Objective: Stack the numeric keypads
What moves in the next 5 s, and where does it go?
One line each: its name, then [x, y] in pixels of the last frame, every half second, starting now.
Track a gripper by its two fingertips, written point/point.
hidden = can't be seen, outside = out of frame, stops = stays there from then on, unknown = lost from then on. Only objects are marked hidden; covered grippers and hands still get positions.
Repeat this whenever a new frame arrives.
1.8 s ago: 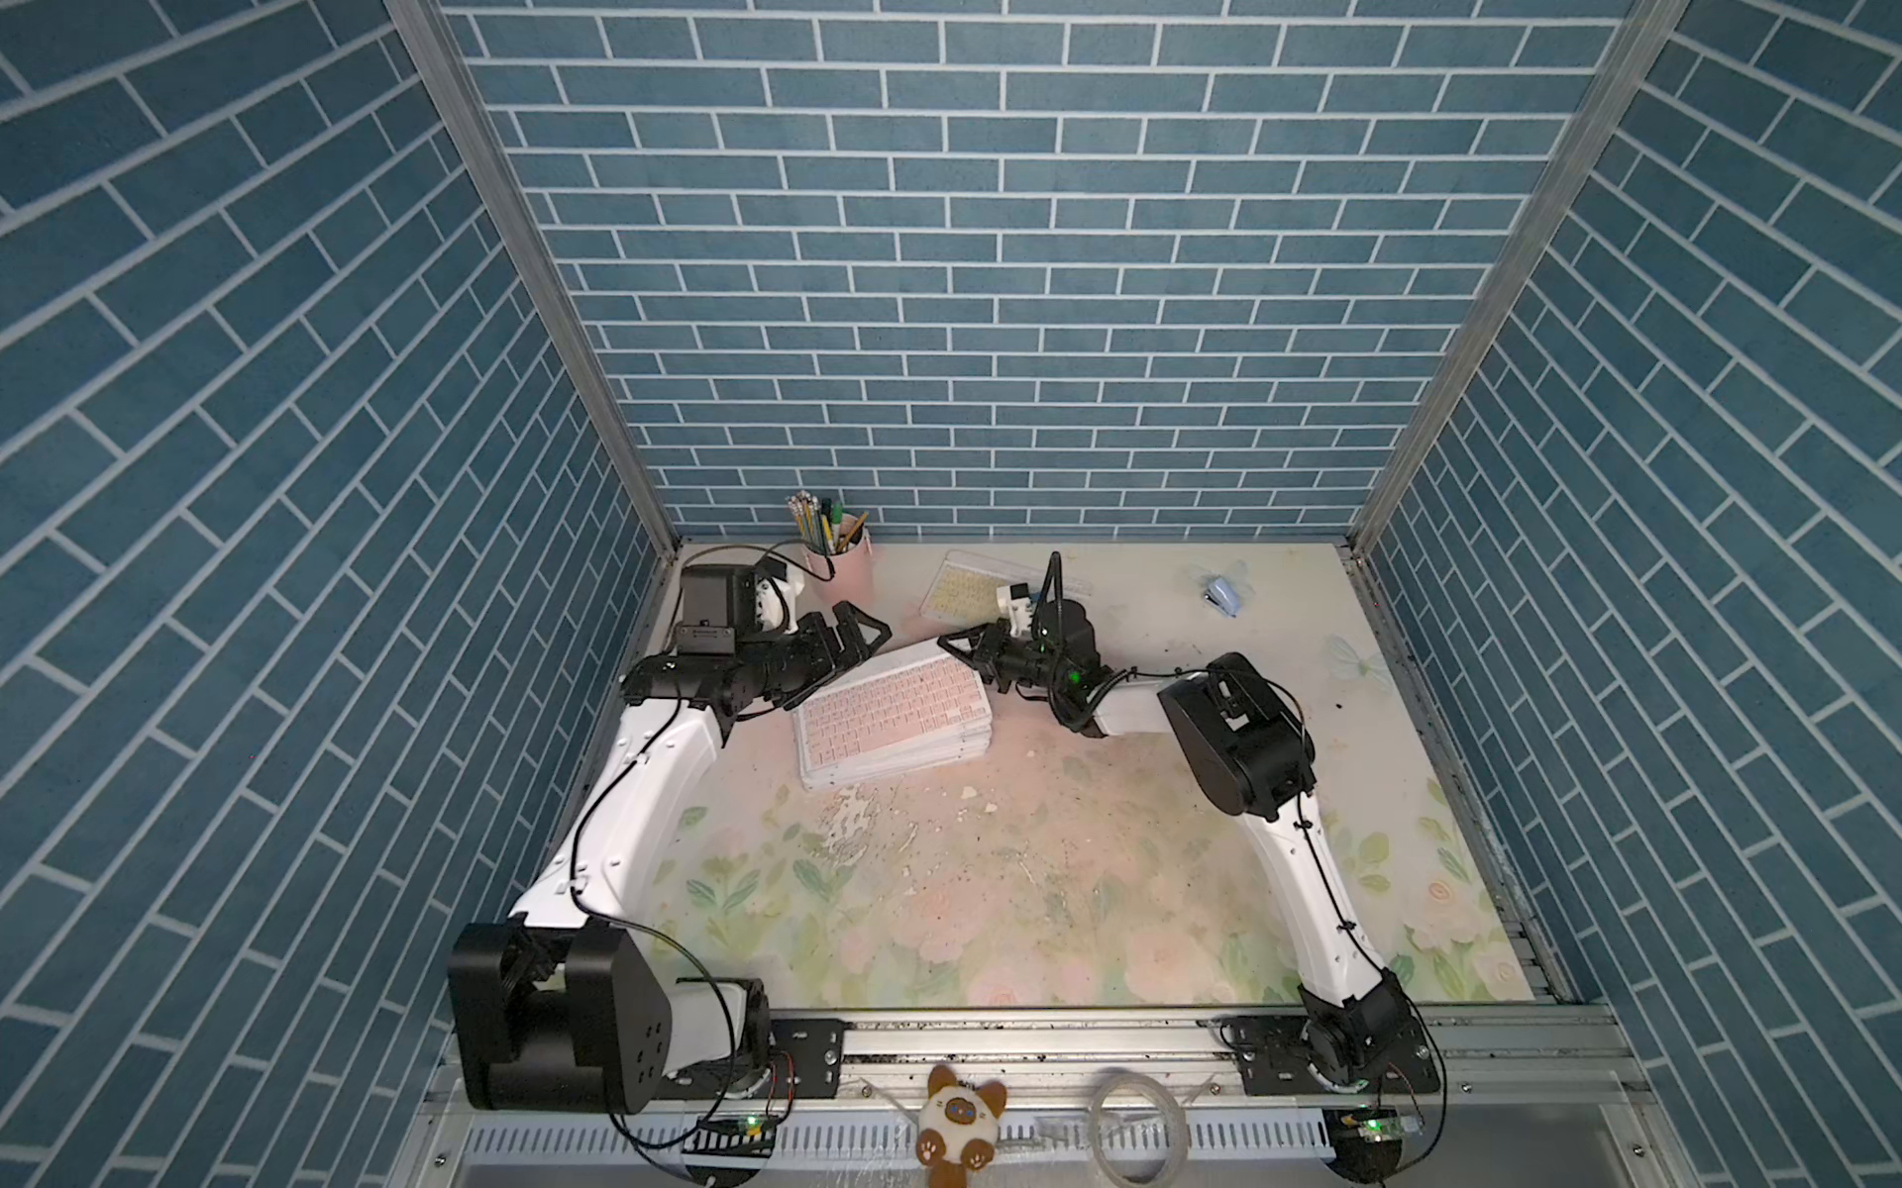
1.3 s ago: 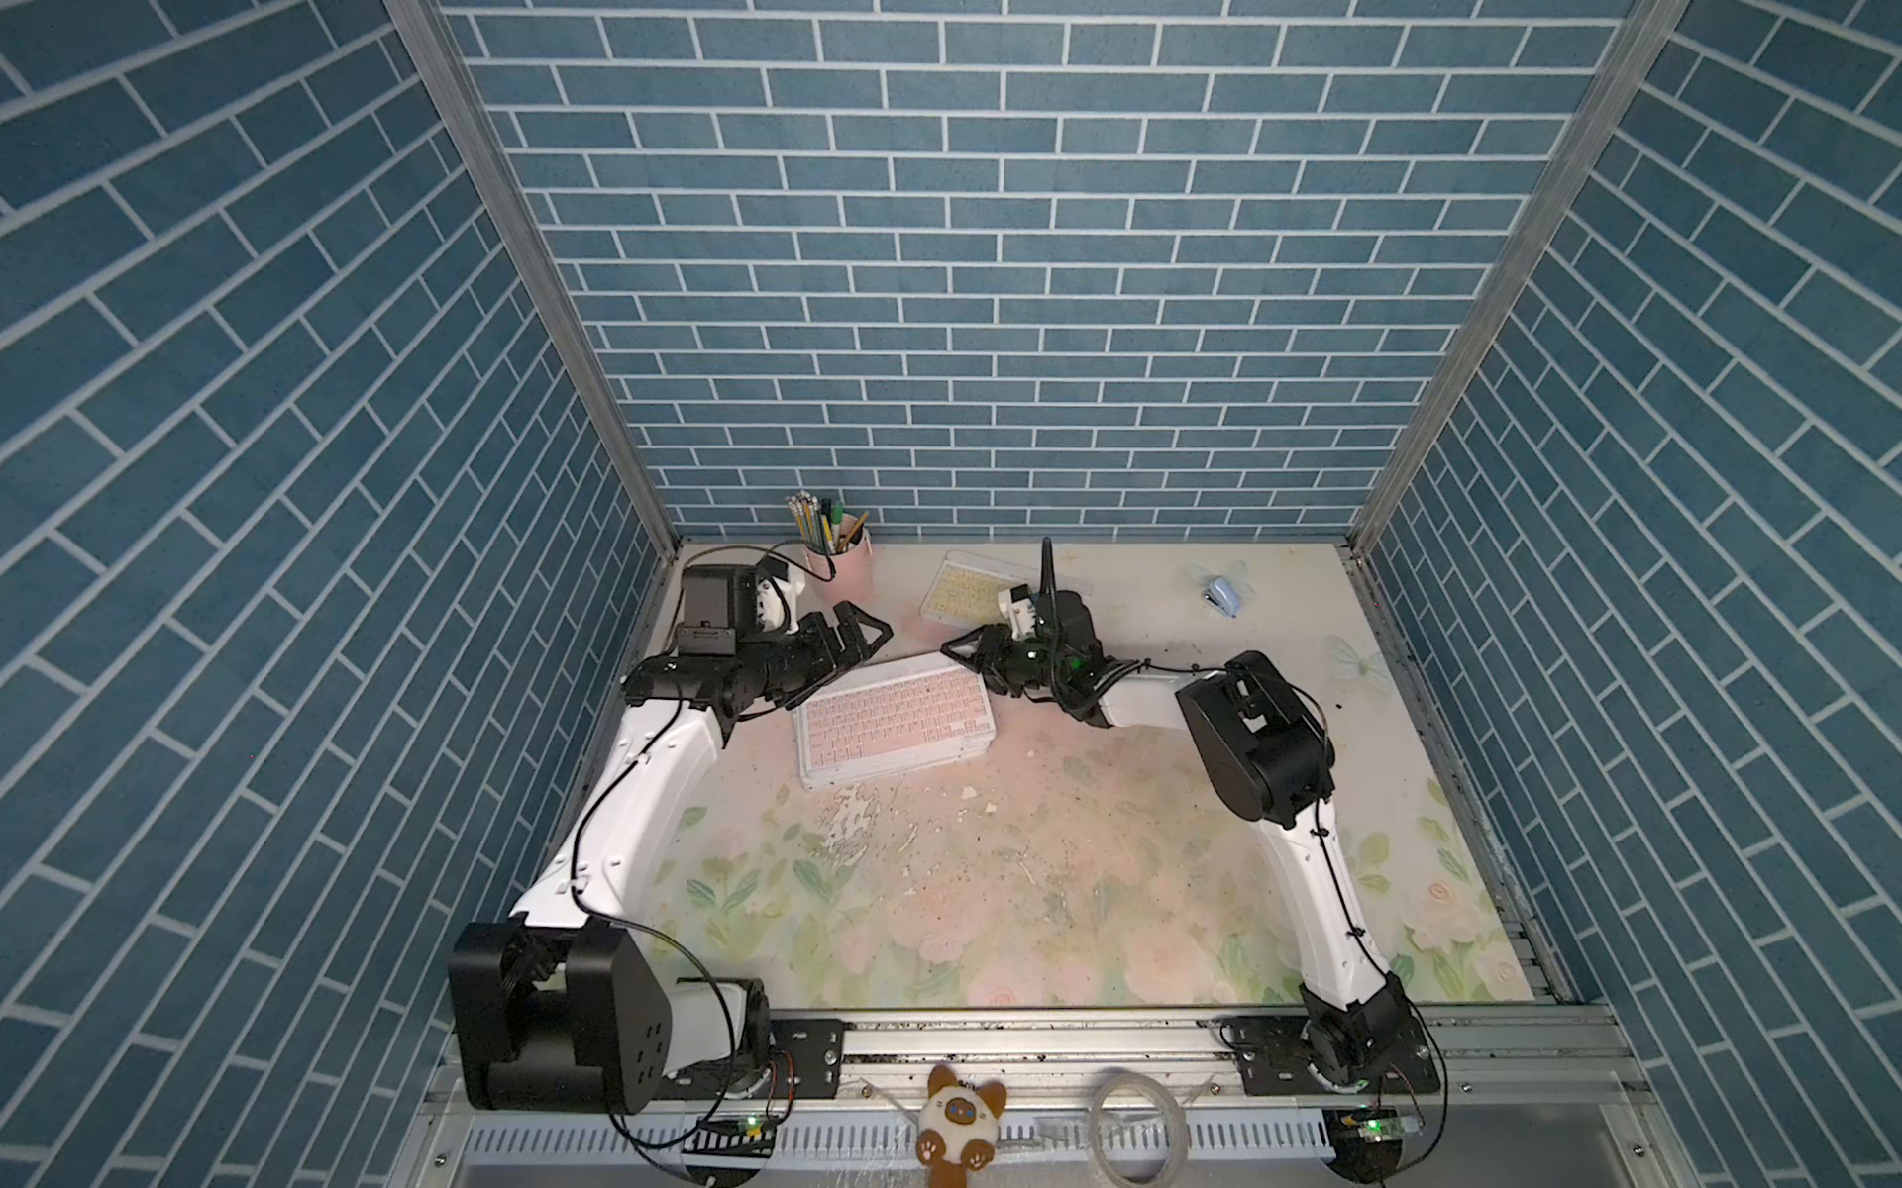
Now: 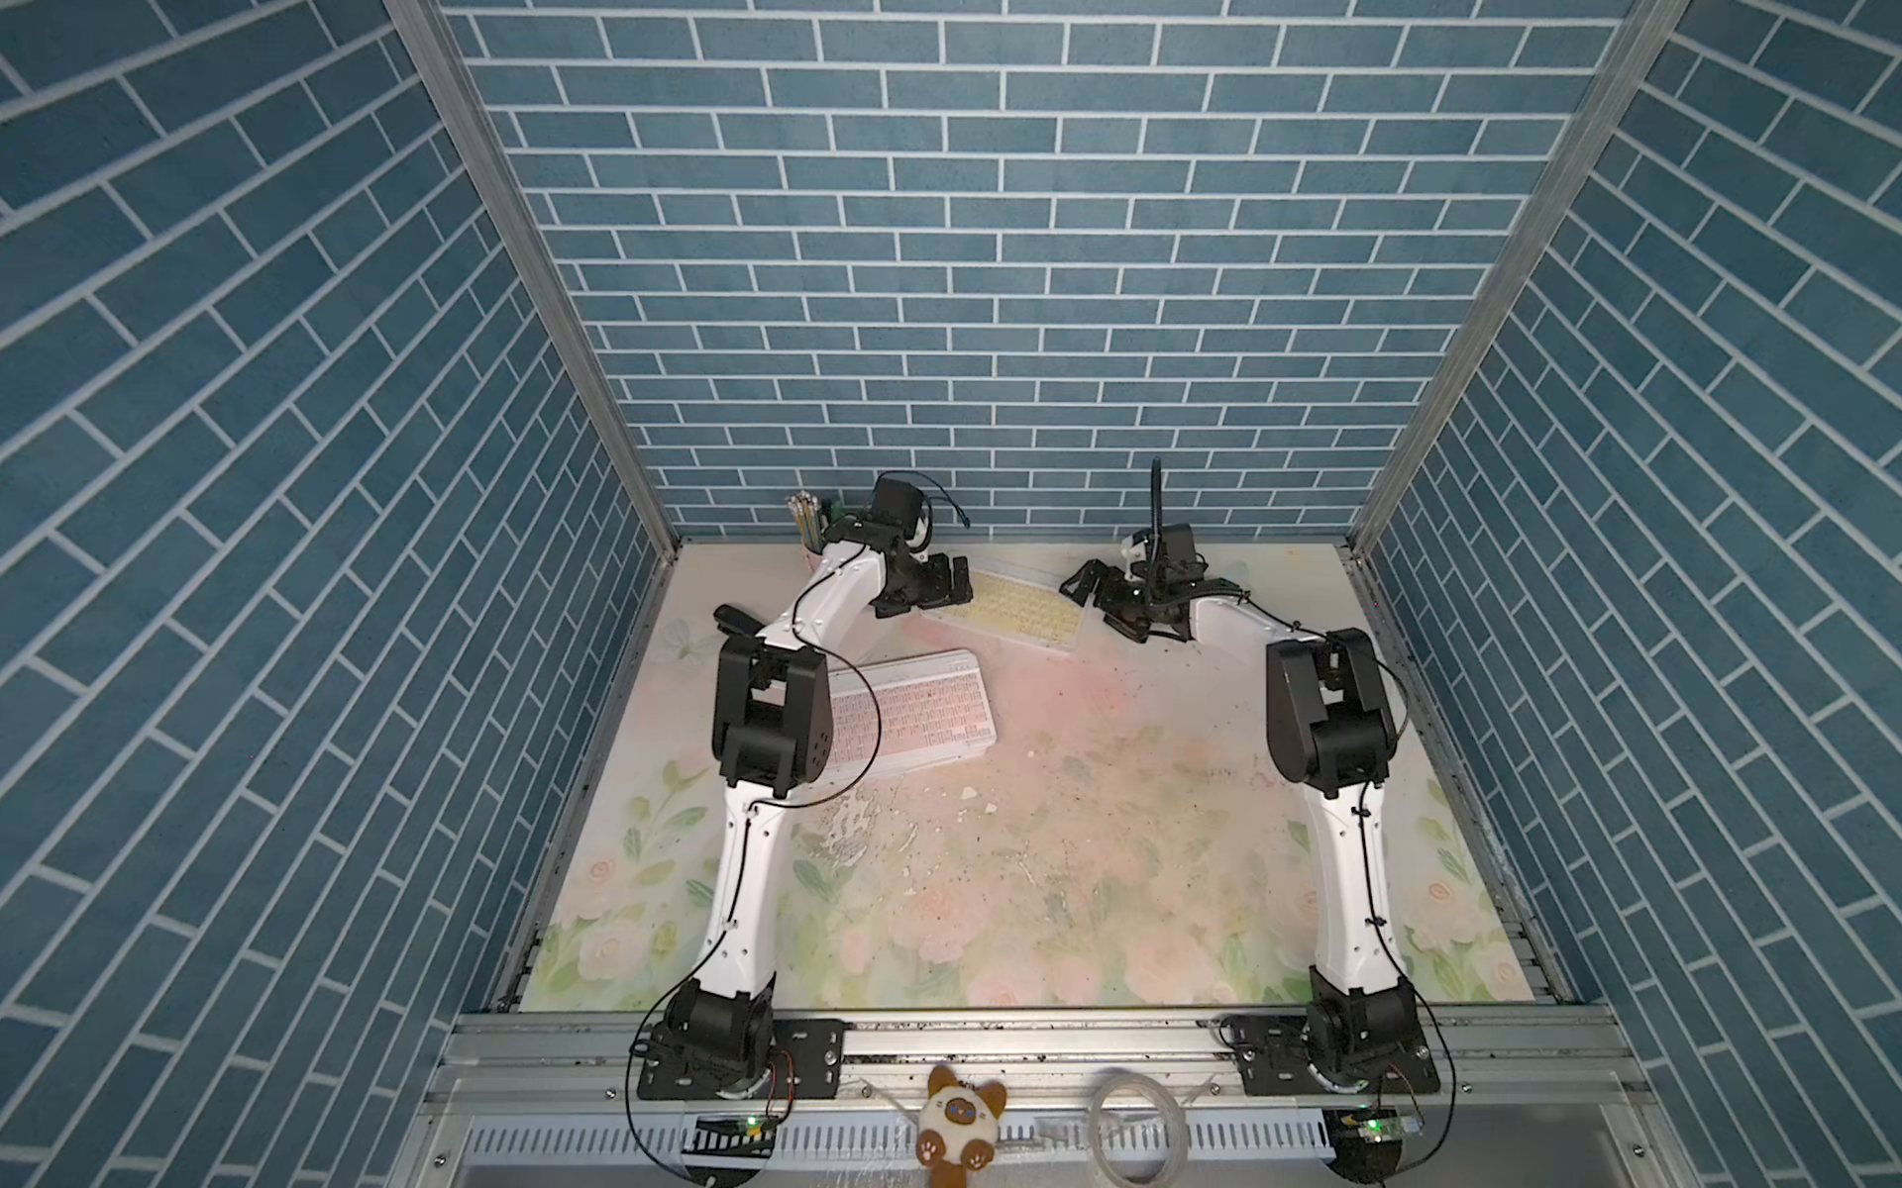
yellow keyboard: [1010, 609] [1010, 609] [1031, 612] [1049, 612] stops
robot's left gripper: [910, 604]/[968, 593] [915, 602]/[971, 590] [952, 601]/[1004, 587] [969, 607]/[1020, 592] stops
robot's right gripper: [1065, 586]/[1106, 614] [1063, 573]/[1104, 600] [1076, 577]/[1114, 606] [1130, 557]/[1165, 589] [1093, 543]/[1126, 574] stops

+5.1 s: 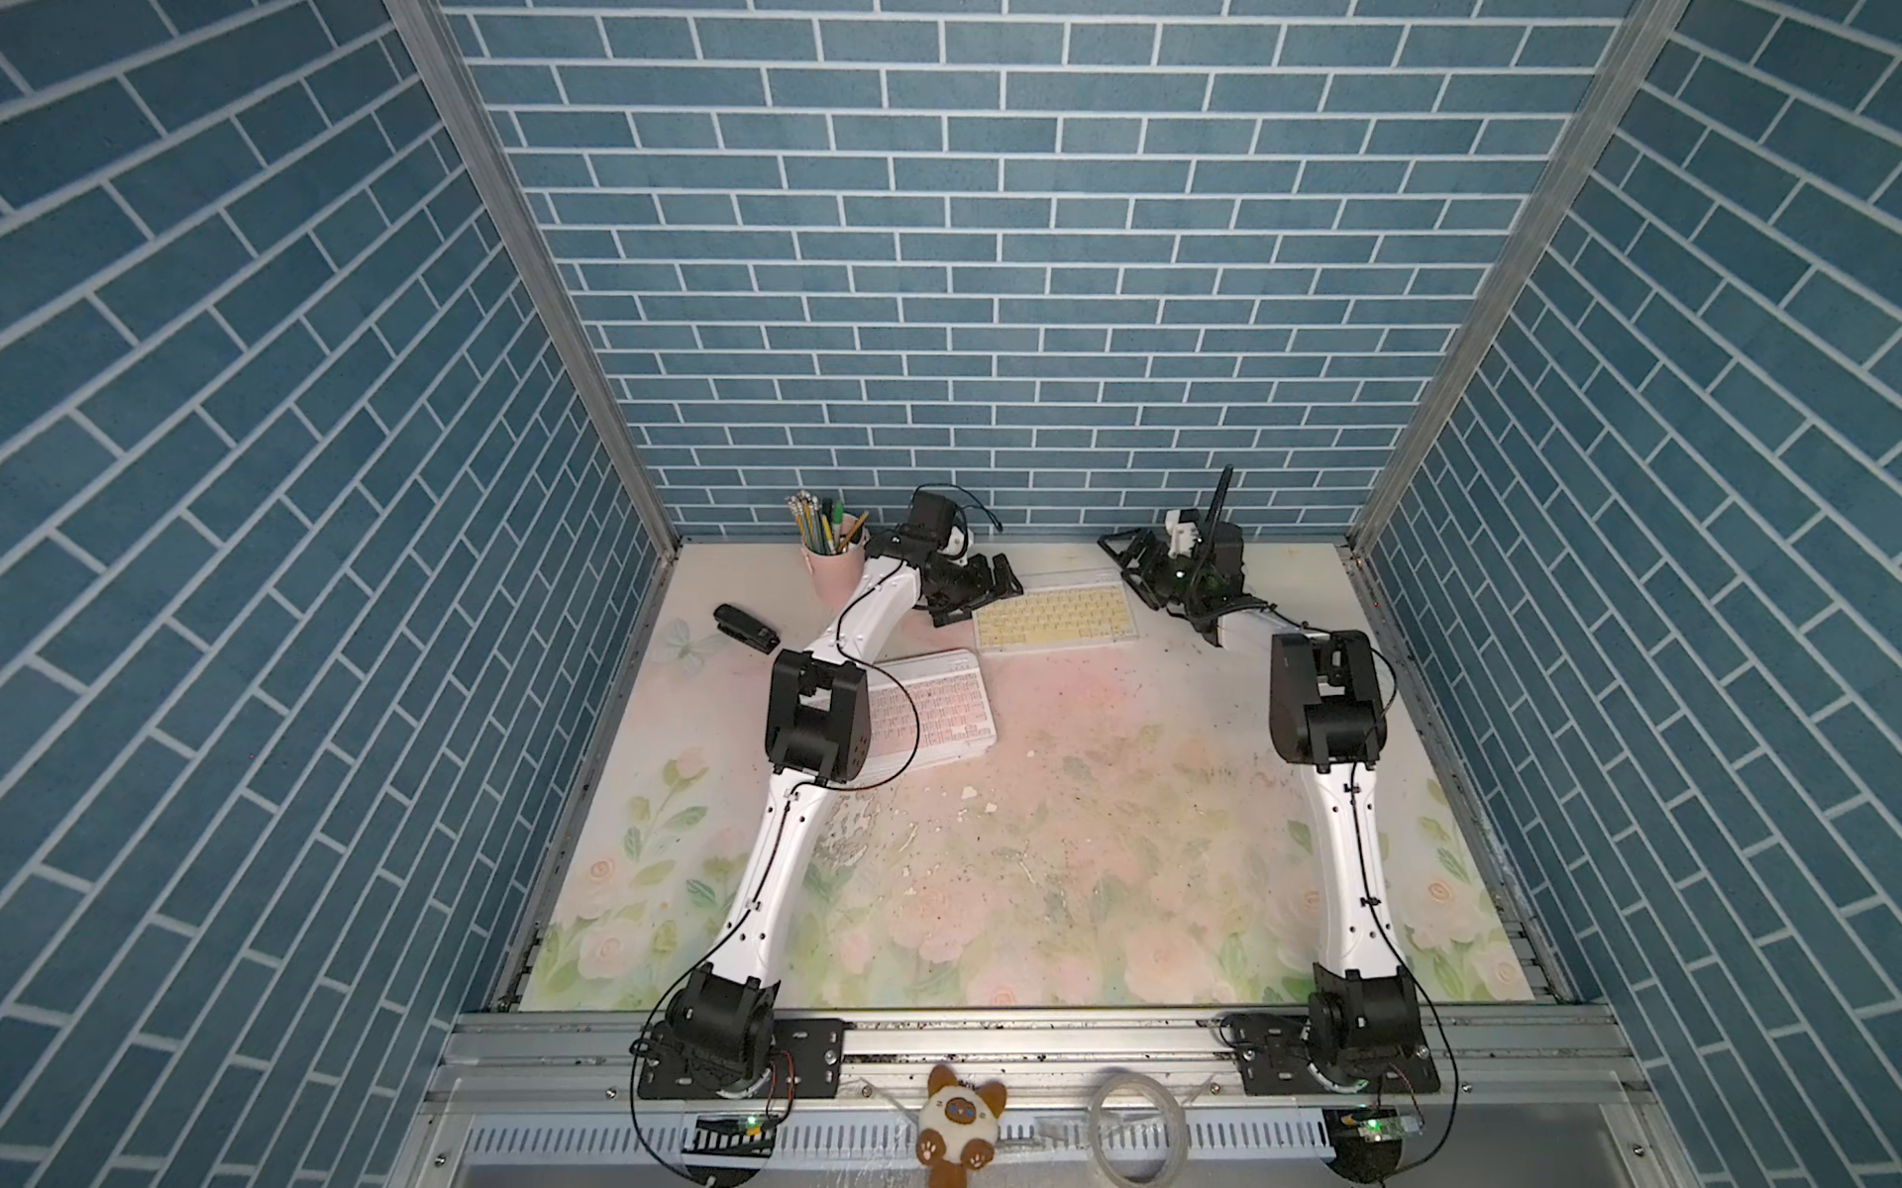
yellow keyboard: [1055, 615] [1051, 618] [1049, 621] [1044, 615] [1038, 609] [1033, 602] [1029, 597] [1022, 597] [1021, 602] [1025, 598] [1017, 570]
robot's left gripper: [972, 612]/[1021, 590] [969, 612]/[1018, 589] [966, 611]/[1015, 588] [961, 610]/[1010, 586] [960, 608]/[1009, 584] [951, 604]/[1000, 580] [951, 601]/[999, 578] [947, 599]/[996, 577] [949, 597]/[997, 574] [970, 577]/[1020, 554] [910, 511]/[968, 486]
robot's right gripper: [1097, 541]/[1118, 572] [1099, 546]/[1117, 576] [1100, 544]/[1114, 576] [1100, 535]/[1109, 572] [1104, 517]/[1106, 553] [1104, 508]/[1100, 546] [1105, 498]/[1098, 540] [1089, 509]/[1088, 557] [1067, 546]/[1069, 559] [1086, 571]/[1087, 574] [1091, 499]/[1091, 502]

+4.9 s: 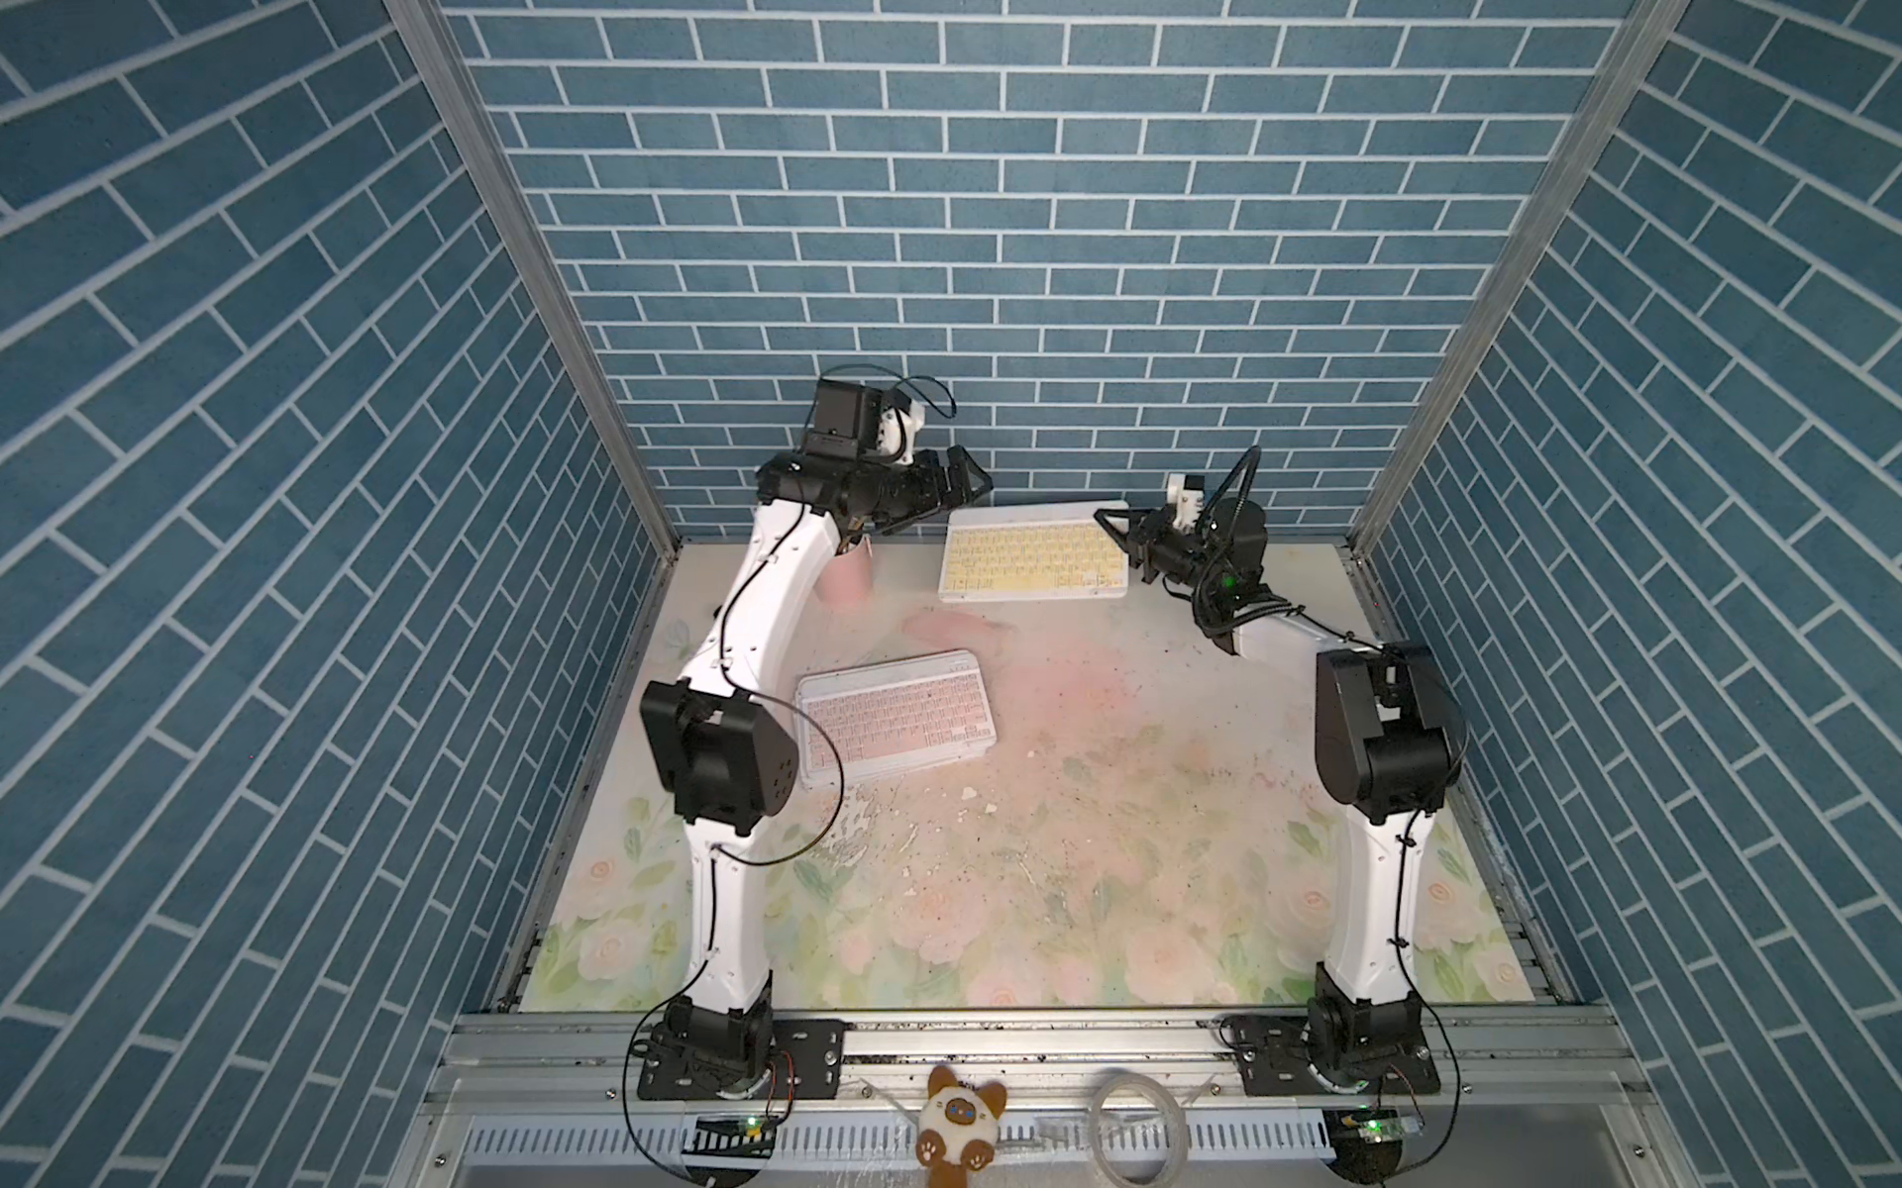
yellow keyboard: [1037, 552] [936, 639] [906, 693] [898, 702] stops
robot's left gripper: [932, 506]/[989, 483] [842, 601]/[901, 572] [821, 670]/[881, 640] [826, 669]/[885, 639] [828, 668]/[885, 639] [830, 670]/[887, 641] [830, 670]/[887, 641] [830, 670]/[887, 640] [830, 665]/[887, 636] [792, 664]/[858, 637] [678, 735]/[755, 713]
robot's right gripper: [1095, 513]/[1096, 516] [992, 575]/[992, 577] [953, 649]/[954, 651] [948, 635]/[949, 637] [942, 645]/[942, 648] [942, 654]/[943, 658] [949, 653]/[957, 663] [951, 661]/[965, 668] [957, 661]/[978, 665] [990, 625]/[1041, 630] [1257, 642]/[1331, 662]

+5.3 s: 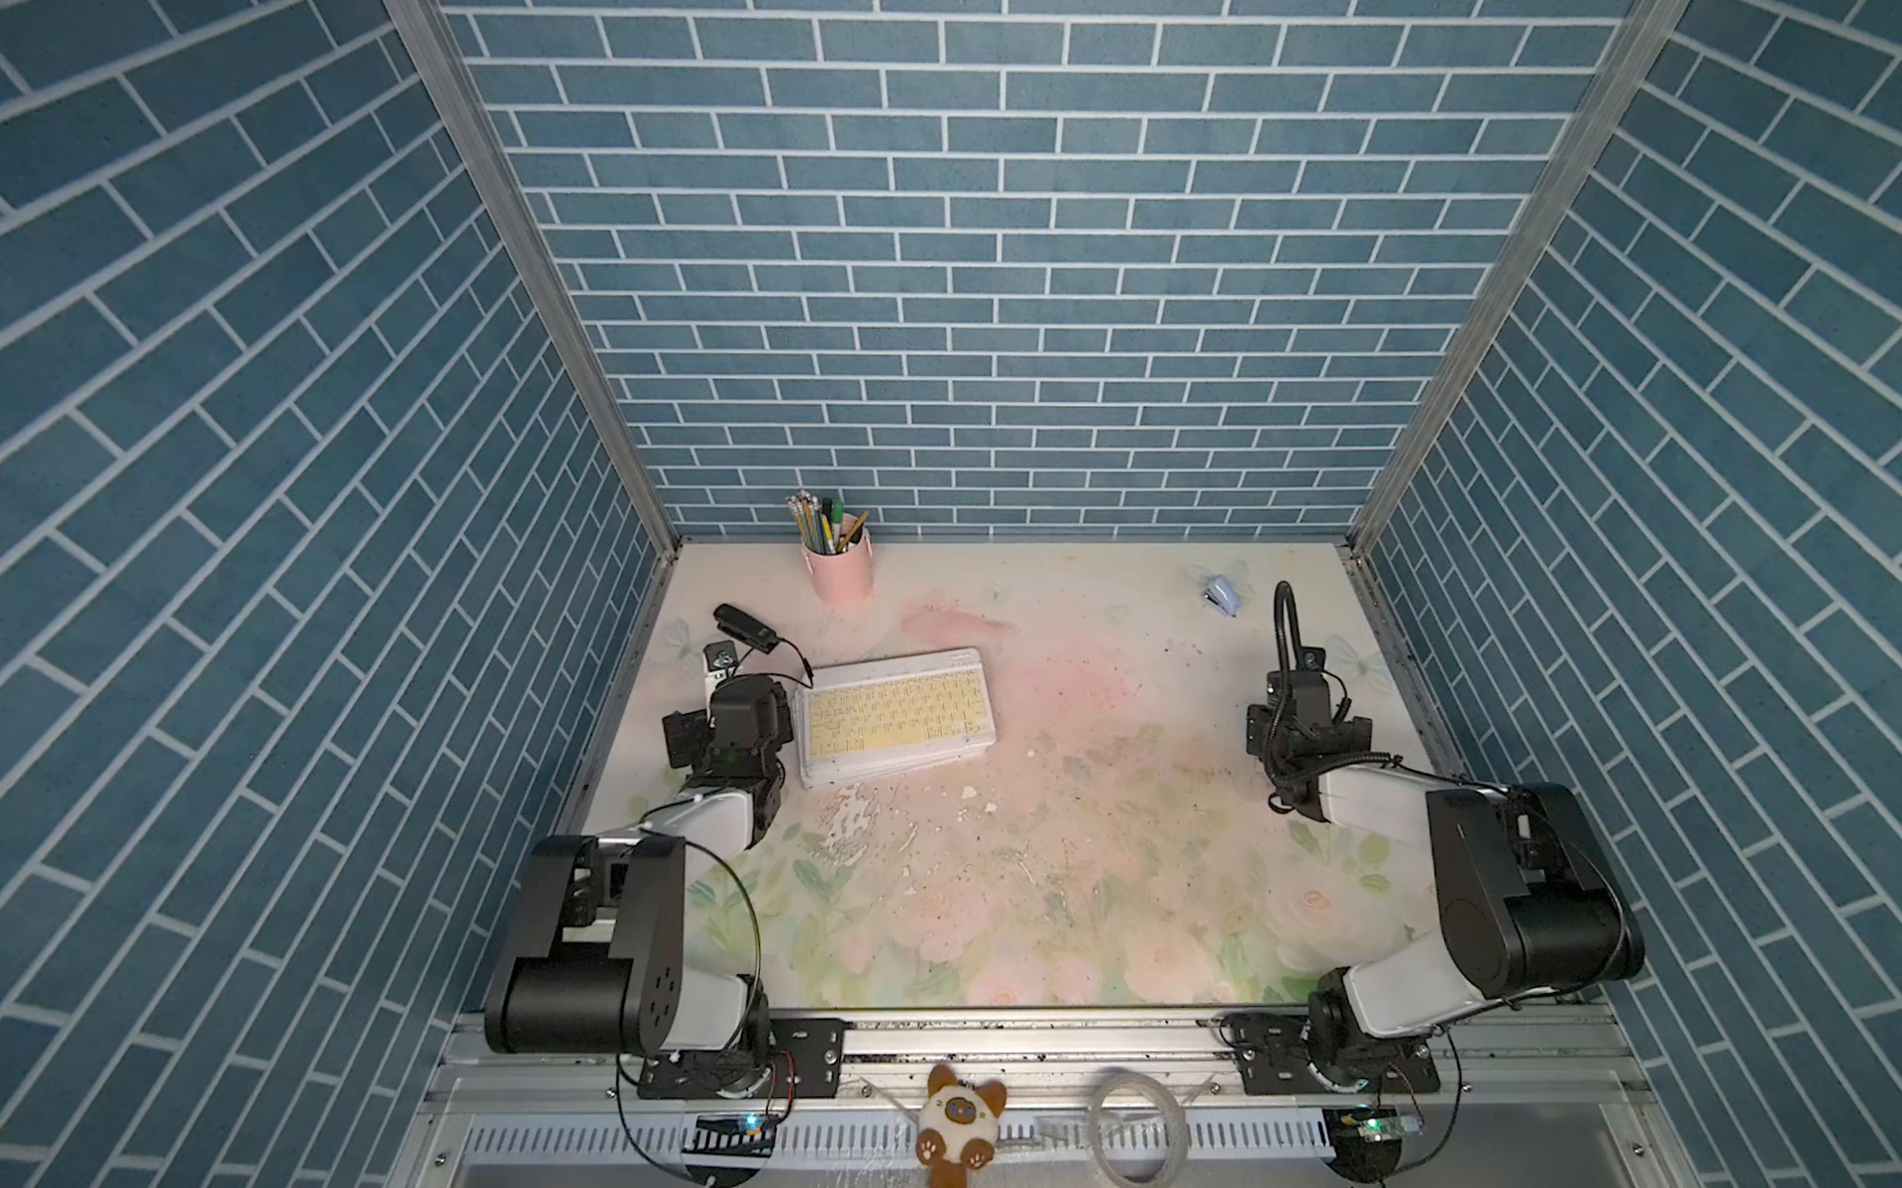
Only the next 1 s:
robot's left gripper: [678, 718]/[755, 700] [720, 712]/[795, 703] [722, 704]/[797, 696]

